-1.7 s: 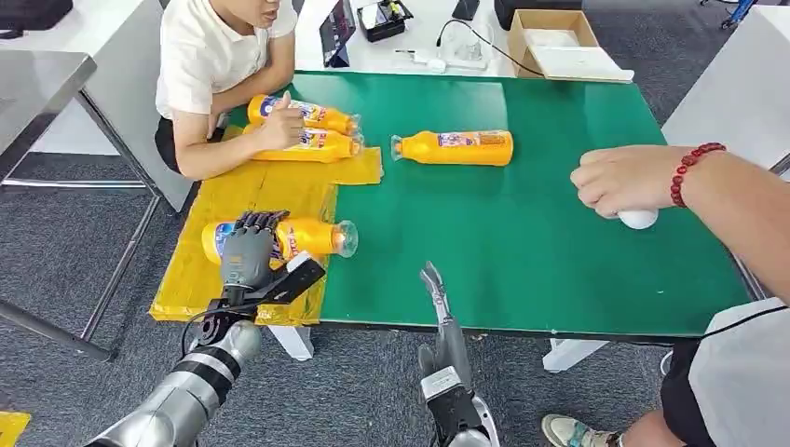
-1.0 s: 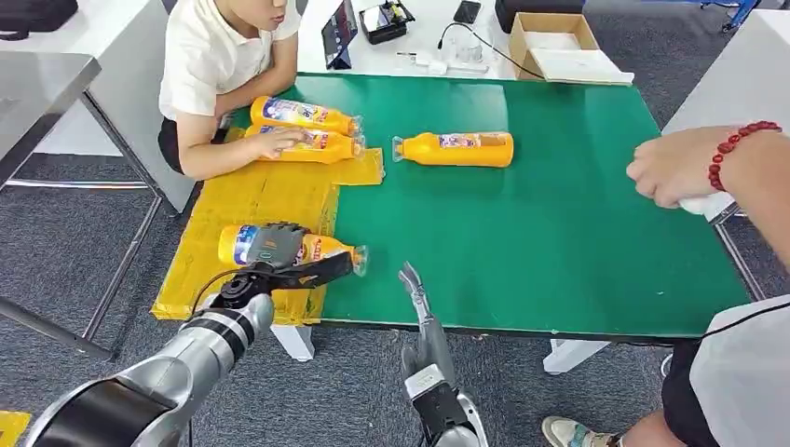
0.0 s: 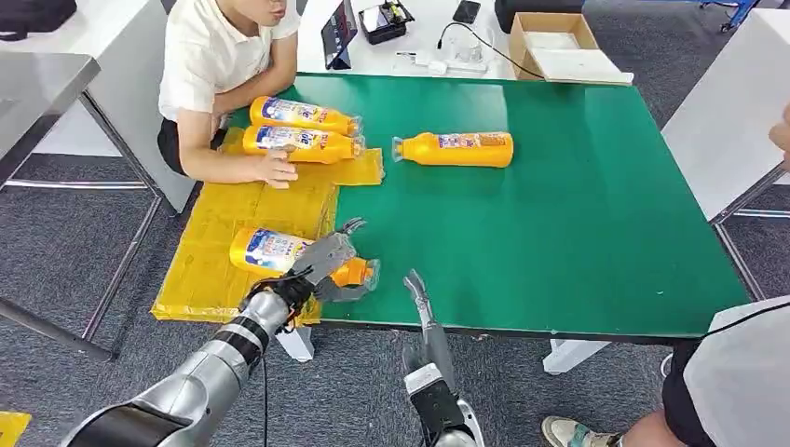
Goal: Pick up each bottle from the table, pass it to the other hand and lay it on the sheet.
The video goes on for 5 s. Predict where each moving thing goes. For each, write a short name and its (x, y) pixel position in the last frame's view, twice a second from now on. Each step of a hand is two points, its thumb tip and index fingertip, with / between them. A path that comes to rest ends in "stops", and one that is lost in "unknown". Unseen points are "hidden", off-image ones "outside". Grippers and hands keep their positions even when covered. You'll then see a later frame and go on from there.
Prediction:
orange detergent bottle: (302, 259) (302, 259) (302, 259) (302, 259) (287, 255) (279, 214) (280, 184) (283, 177) (286, 171) stops
orange detergent bottle: (454, 148) (456, 183) (458, 218) (460, 253) stops
left robot hand: (367, 286)/(364, 221) (350, 291)/(329, 221) (333, 296)/(293, 220) (316, 301)/(258, 220) (350, 304)/(302, 214) (371, 306)/(330, 215) (379, 312)/(340, 220) (382, 319)/(346, 226) (386, 326)/(352, 232) (388, 327)/(355, 234) (387, 319)/(354, 228)
right robot hand: (407, 349)/(411, 270) (432, 340)/(450, 267) (457, 331)/(488, 264) (481, 322)/(527, 261) (492, 290)/(526, 234) (493, 277)/(521, 228) (489, 277)/(516, 231) (488, 278)/(514, 231) (487, 279)/(512, 231) (486, 279)/(509, 235) (486, 281)/(508, 239)
human hand on the left: (289, 153)/(298, 169) (325, 179)/(334, 196) (361, 204)/(371, 222) (397, 230)/(407, 248) (331, 237)/(326, 263) (312, 198)/(303, 230) (310, 182)/(304, 211) (300, 202)/(293, 224) (289, 222)/(283, 236) (284, 230)/(277, 241) (282, 230)/(276, 240)
human hand with red bead bracelet: (788, 116)/(773, 132) (769, 107)/(744, 113) (751, 98)/(716, 94) (733, 89)/(688, 75) (693, 110)/(652, 95) (671, 128)/(633, 114) (659, 136)/(625, 122) (646, 139)/(618, 125) (633, 142)/(610, 127) (625, 151)/(607, 134) (657, 138)/(631, 130)

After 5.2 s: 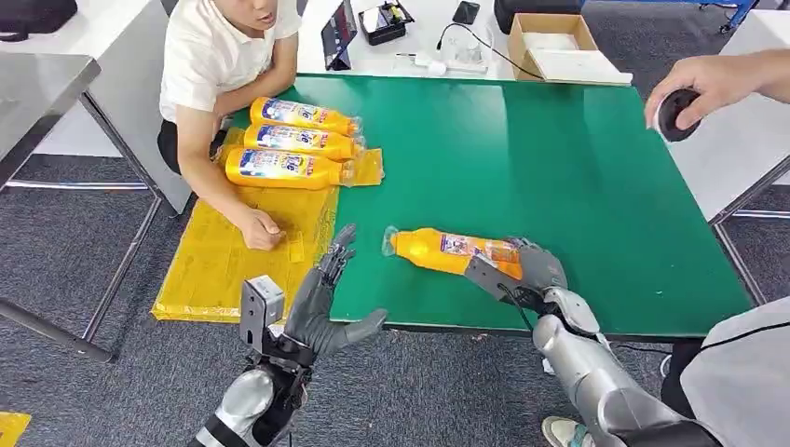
orange detergent bottle: (459, 253) (437, 259) (429, 253) (379, 256) (314, 275) (290, 283) (282, 279) (275, 282) (276, 282) (273, 266) (269, 250)
left robot hand: (385, 314)/(353, 225) (362, 303)/(320, 219) (333, 304)/(282, 235) (357, 335)/(329, 255) (361, 333)/(320, 249) (355, 319)/(315, 228) (333, 305)/(309, 232) (320, 310)/(309, 255) (316, 310)/(307, 256) (294, 288)/(290, 239) (272, 266)/(273, 223)
right robot hand: (485, 282)/(509, 240) (469, 300)/(484, 249) (450, 302)/(474, 251) (401, 311)/(427, 254) (354, 327)/(371, 260) (336, 346)/(352, 272) (330, 337)/(348, 271) (327, 341)/(344, 272) (333, 352)/(352, 272) (374, 356)/(390, 272) (414, 360)/(428, 273)
human hand on the left: (281, 230)/(276, 240) (264, 227)/(279, 233) (263, 227)/(264, 237) (266, 225)/(278, 232) (267, 223)/(275, 233) (270, 223)/(283, 232) (269, 223)/(280, 231) (265, 225)/(274, 232) (246, 229)/(240, 237) (231, 223)/(224, 233) (216, 217)/(209, 229)
human hand with red bead bracelet: (679, 126)/(648, 125) (764, 125)/(739, 119) outside outside outside outside outside outside outside outside (614, 164)/(591, 185)

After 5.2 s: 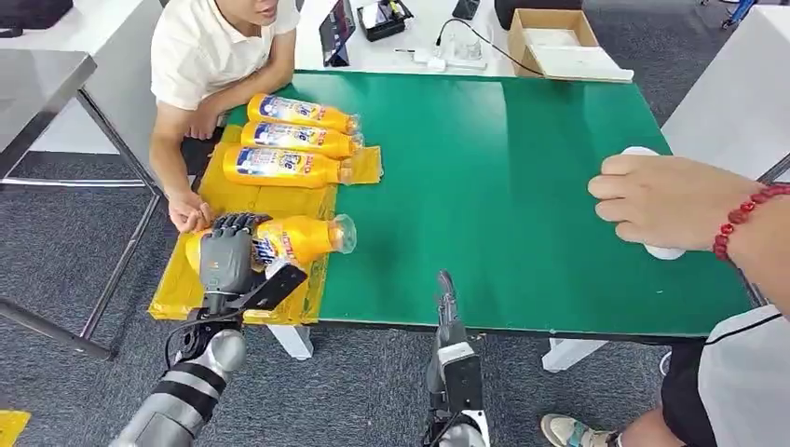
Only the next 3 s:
orange detergent bottle: (268, 243) (282, 245) (297, 248) (316, 251) (332, 254) stops
left robot hand: (263, 257)/(267, 216) (280, 256)/(282, 217) (297, 256)/(298, 218) (313, 262)/(316, 221) (320, 261)/(302, 202) (314, 265)/(272, 200) (307, 270)/(247, 202)
right robot hand: (431, 362)/(443, 273) (423, 362)/(432, 273) (415, 362)/(422, 274) (413, 364)/(418, 277) (424, 367)/(434, 278) (407, 356)/(447, 269) (388, 343)/(457, 259)
human hand on the left: (210, 215)/(202, 227) (208, 208)/(199, 220) (205, 201)/(196, 213) (206, 202)/(197, 213) (206, 203)/(197, 215) (212, 132)/(214, 144) (219, 61)/(230, 74)
human hand on the right: (215, 123)/(204, 137) (216, 125)/(206, 139) (218, 126)/(208, 140) (219, 126)/(208, 140) (216, 124)/(204, 138) (250, 70)/(237, 79) (285, 17)/(270, 21)
human hand with red bead bracelet: (614, 164)/(591, 185) (630, 167)/(608, 187) (646, 170)/(625, 190) (744, 130)/(715, 156) outside outside outside

